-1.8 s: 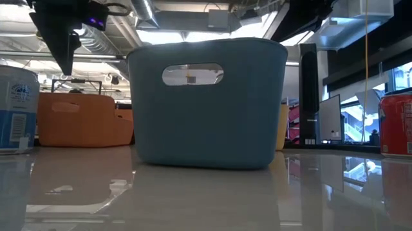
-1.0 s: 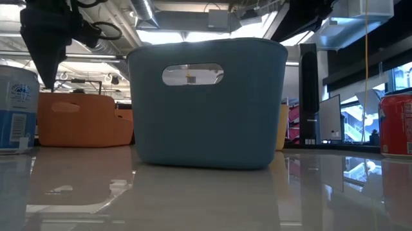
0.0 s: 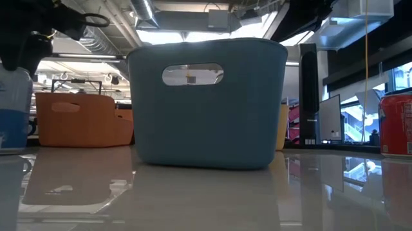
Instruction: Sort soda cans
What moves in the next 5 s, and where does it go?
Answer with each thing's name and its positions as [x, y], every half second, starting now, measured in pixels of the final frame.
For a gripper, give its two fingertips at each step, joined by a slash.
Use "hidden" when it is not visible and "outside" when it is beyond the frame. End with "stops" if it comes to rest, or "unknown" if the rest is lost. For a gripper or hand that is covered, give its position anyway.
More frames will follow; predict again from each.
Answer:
blue and white soda can: [9, 109] [9, 109] [10, 109] [43, 69] [85, 42] [130, 49] [176, 55] hidden hidden hidden hidden
robot's left gripper: [27, 84]/[12, 72] [11, 102]/outside [11, 106]/outside [43, 75]/[33, 56] [102, 27]/outside [142, 22]/outside [177, 59]/[176, 37] [187, 95]/[185, 83] [194, 108]/[193, 97] [184, 88]/[183, 72] [131, 41]/[126, 22]
robot's right gripper: [275, 35]/[275, 35] [275, 35]/[275, 35] [275, 35]/[275, 35] [275, 35]/[275, 35] [272, 30]/[272, 31] [269, 24]/[269, 24] [295, 48]/[295, 48] [295, 58]/[296, 58] stops

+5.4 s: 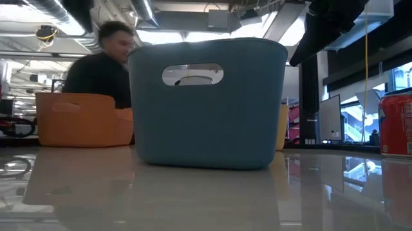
red soda can: hidden hidden hidden hidden hidden hidden hidden hidden hidden [18, 77] [100, 26]
robot's left gripper: [91, 33]/[85, 14] [75, 40]/[66, 22] [43, 49]/[35, 34] [7, 74]/outside [3, 75]/outside outside outside outside outside [12, 57]/outside [96, 18]/[98, 5]

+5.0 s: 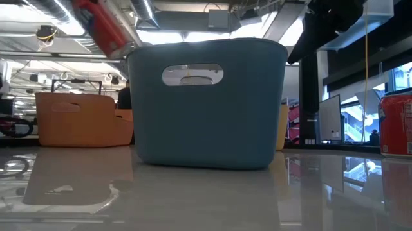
red soda can: [100, 26] [111, 69] [120, 105] [124, 120] [125, 121] [124, 123] [120, 122] stops
robot's left gripper: [96, 18]/[98, 5] [110, 52]/[115, 53] [117, 94]/[123, 97] [119, 110]/[124, 113] [116, 109]/[124, 114] [113, 94]/[121, 99] [121, 61]/[133, 61] [129, 52]/[141, 49] [133, 50]/[144, 46] [135, 49]/[146, 45] [136, 49]/[147, 45]
robot's right gripper: [292, 55]/[292, 55] [290, 54]/[290, 54] [289, 53]/[289, 53] [287, 52]/[287, 52] [289, 53]/[289, 53] [310, 46]/[310, 45] [369, 64]/[362, 62] [387, 75]/[381, 72] outside/[403, 83] outside outside

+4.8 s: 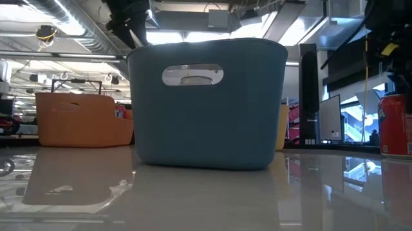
red soda can: [399, 126] [390, 126] [378, 125] [357, 118] [335, 109] [320, 111] [304, 111] [297, 115] [297, 120] stops
robot's left gripper: [135, 49]/[146, 45] [139, 48]/[150, 44] [139, 48]/[150, 44] [139, 48]/[150, 43] [146, 43]/[156, 36] [152, 35]/[160, 24] [149, 43]/[155, 31] [167, 48]/[173, 34] [199, 52]/[207, 33] [244, 62]/[254, 42] [283, 62]/[297, 42]
robot's right gripper: outside outside/[410, 102] [392, 103]/[387, 103] [373, 94]/[370, 98] [348, 80]/[347, 89] [321, 73]/[319, 89] [316, 79]/[312, 94] [309, 92]/[303, 98] [310, 86]/[300, 94] [330, 44]/[317, 65] [338, 11]/[335, 32]

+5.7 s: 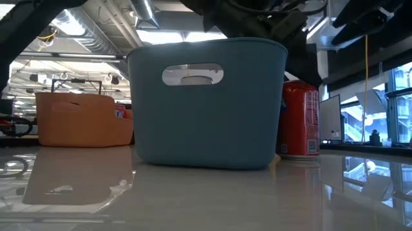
red soda can: [297, 120] [297, 116] [295, 99] [282, 49] [236, 22] [172, 22] [127, 53] [112, 90] [112, 106] [113, 117] [114, 121]
blue plastic basket: [207, 103] [205, 103] [196, 103] stops
robot's left gripper: [298, 102]/[316, 90] [303, 105]/[316, 98] [300, 70]/[311, 60] [290, 21]/[300, 7] [243, 4]/outside [178, 10]/[186, 5] [136, 37]/[146, 37] [121, 80]/[133, 83] [119, 100]/[131, 102] [115, 103]/[130, 106] [112, 92]/[128, 95]
robot's right gripper: [339, 18]/[339, 36] [341, 26]/[341, 44] [339, 26]/[341, 43] [339, 25]/[340, 43] [341, 25]/[341, 43] [341, 31]/[341, 48] [338, 40]/[338, 52] [328, 36]/[332, 47] [320, 32]/[328, 42] [326, 35]/[331, 46] [330, 38]/[333, 48]

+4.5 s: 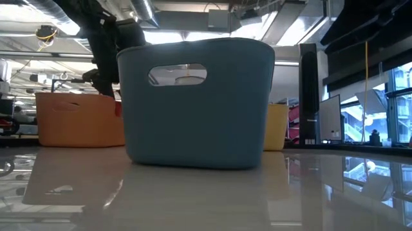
robot's left gripper: [115, 103]/[130, 106] [112, 92]/[128, 95] [137, 53]/[148, 43] outside outside outside outside [22, 14]/outside outside outside outside

